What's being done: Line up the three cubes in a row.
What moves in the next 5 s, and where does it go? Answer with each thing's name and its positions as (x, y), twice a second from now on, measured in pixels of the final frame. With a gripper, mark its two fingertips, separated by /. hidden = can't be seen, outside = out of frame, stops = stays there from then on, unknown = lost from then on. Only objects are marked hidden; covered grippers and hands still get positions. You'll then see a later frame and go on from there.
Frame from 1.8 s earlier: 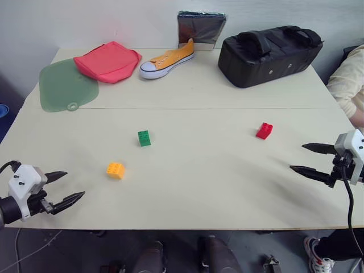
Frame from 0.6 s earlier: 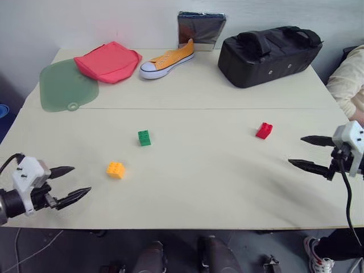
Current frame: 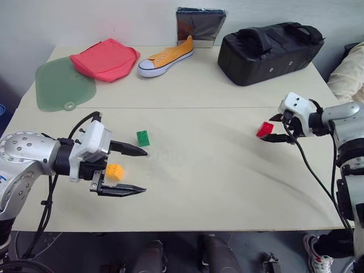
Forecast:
red toy block: (265, 130) (263, 130) (253, 161) (248, 186) (247, 190) (247, 191) (245, 192) (246, 193) (245, 192) (248, 194) (250, 193)
green toy block: (143, 138) (143, 137) (146, 137) (147, 136) (148, 136) (148, 136) (146, 137) (147, 137) (146, 137) (150, 136) (151, 135)
yellow toy block: (114, 172) (115, 171) (118, 170) hidden hidden hidden (118, 169) (119, 169) (118, 169) (121, 168) (122, 166)
left gripper: (148, 154)/(146, 189) (157, 151)/(155, 188) (164, 157)/(159, 195) (168, 166)/(160, 204) (171, 169)/(161, 207) (171, 167)/(161, 204) (136, 165)/(140, 195) (79, 180)/(96, 201) (115, 143)/(127, 167) (141, 122)/(145, 144) (154, 126)/(156, 147)
right gripper: (268, 120)/(260, 138) (265, 123)/(259, 135) (253, 153)/(252, 165) (246, 179)/(248, 193) (245, 182)/(246, 196) (243, 180)/(247, 203) (249, 158)/(252, 190) (244, 144)/(246, 176) (234, 144)/(237, 177) (229, 148)/(231, 183) (229, 146)/(229, 181)

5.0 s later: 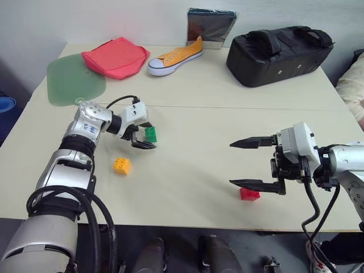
green toy block: (151, 135) (165, 151) (179, 167) (192, 184) (199, 186) (204, 187) (202, 189) stops
left gripper: (154, 126)/(156, 147) (170, 145)/(171, 163) (186, 163)/(186, 178) (201, 182)/(199, 196) (208, 183)/(206, 196) (212, 184)/(210, 197) (211, 178)/(210, 204) (168, 143)/(170, 170) (108, 167)/(124, 187) (109, 167)/(132, 177) (116, 162)/(137, 169)
right gripper: (229, 146)/(229, 181) (235, 159)/(237, 195) (241, 173)/(245, 210) (247, 183)/(251, 220) (250, 180)/(253, 215) (252, 177)/(254, 212) (250, 175)/(253, 209) (242, 158)/(244, 193) (232, 153)/(237, 188) (229, 155)/(234, 189) (228, 153)/(232, 187)

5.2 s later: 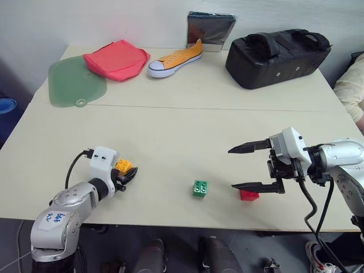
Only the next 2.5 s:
yellow toy block: (123, 167) (139, 172) (142, 185) (144, 186) stops
left gripper: (118, 162)/(138, 168) (140, 165)/(150, 180) (152, 181)/(148, 196) (150, 177)/(145, 196) (148, 173)/(143, 197) (140, 168)/(135, 195)
right gripper: (228, 152)/(231, 185) (228, 153)/(231, 187) (230, 162)/(234, 198) (233, 163)/(237, 199) (236, 165)/(239, 200) (248, 168)/(250, 203)

